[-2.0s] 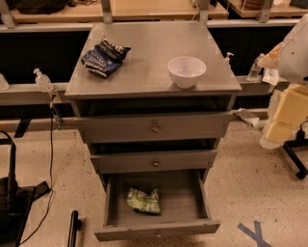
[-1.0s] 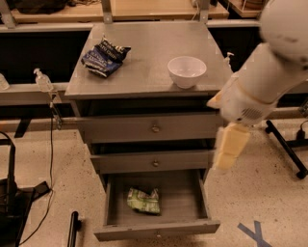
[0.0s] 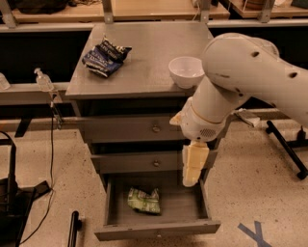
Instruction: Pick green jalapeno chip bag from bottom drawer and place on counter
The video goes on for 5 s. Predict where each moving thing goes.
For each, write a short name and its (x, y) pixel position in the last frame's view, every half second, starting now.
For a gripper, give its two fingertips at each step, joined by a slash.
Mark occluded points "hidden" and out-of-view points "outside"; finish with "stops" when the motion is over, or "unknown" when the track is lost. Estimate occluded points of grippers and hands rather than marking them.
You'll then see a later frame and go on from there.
robot gripper with yellow fingers: (189, 184)/(170, 122) (162, 189)/(137, 135) (145, 195)/(119, 147) (147, 195)/(122, 151) (154, 199)/(129, 160) (159, 206)/(132, 169) (159, 208)/(133, 172) (156, 210)/(130, 177) (154, 216)/(128, 186) (151, 221)/(131, 192) (147, 219)/(135, 192)

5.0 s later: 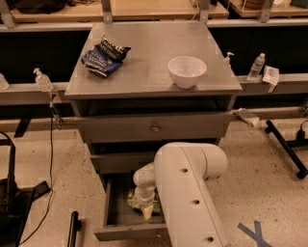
green jalapeno chip bag: (143, 201) (143, 201) (143, 201) (143, 202) (142, 203) (141, 204) (142, 206) (143, 204) (142, 195) (141, 189) (142, 188)
robot gripper with yellow fingers: (147, 219)/(135, 192) (149, 217)/(139, 192) (152, 216)/(143, 191) (150, 215)/(143, 194) (149, 214)/(143, 197) (148, 214)/(144, 200) (148, 213)/(144, 206) (147, 210)/(144, 203) (147, 201)/(143, 195) (148, 196)/(144, 189) (150, 194)/(146, 187)

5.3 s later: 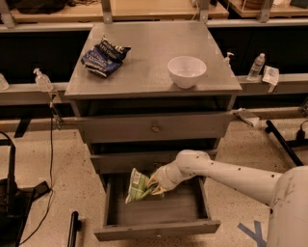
green jalapeno chip bag: (143, 187) (145, 174) (147, 162) (143, 157) (139, 151) (138, 148) (137, 144) (136, 140) (134, 132) (132, 124) (126, 110)
robot gripper with yellow fingers: (151, 193)/(147, 186) (154, 181)/(150, 174) (157, 169)/(153, 162) (152, 161)/(147, 154) (148, 154)/(143, 148) (148, 149)/(143, 142) (148, 145)/(143, 138) (147, 139)/(142, 133) (145, 130)/(141, 124) (141, 120)/(137, 114) (135, 104)/(132, 99)

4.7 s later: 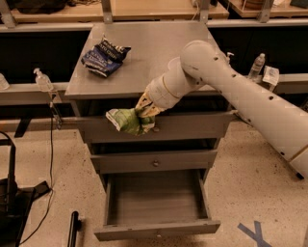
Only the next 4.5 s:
green jalapeno chip bag: (131, 121) (125, 107) (125, 102) (124, 97) (123, 90) (118, 73) (116, 58) (119, 54) (125, 56) (128, 57)
robot gripper with yellow fingers: (139, 116)/(135, 110) (135, 101)/(132, 95) (135, 95)/(132, 89) (135, 91)/(131, 83) (135, 84)/(131, 75) (131, 63)/(125, 56) (131, 46)/(124, 41) (133, 42)/(126, 38) (138, 45)/(130, 41) (141, 46)/(133, 42)

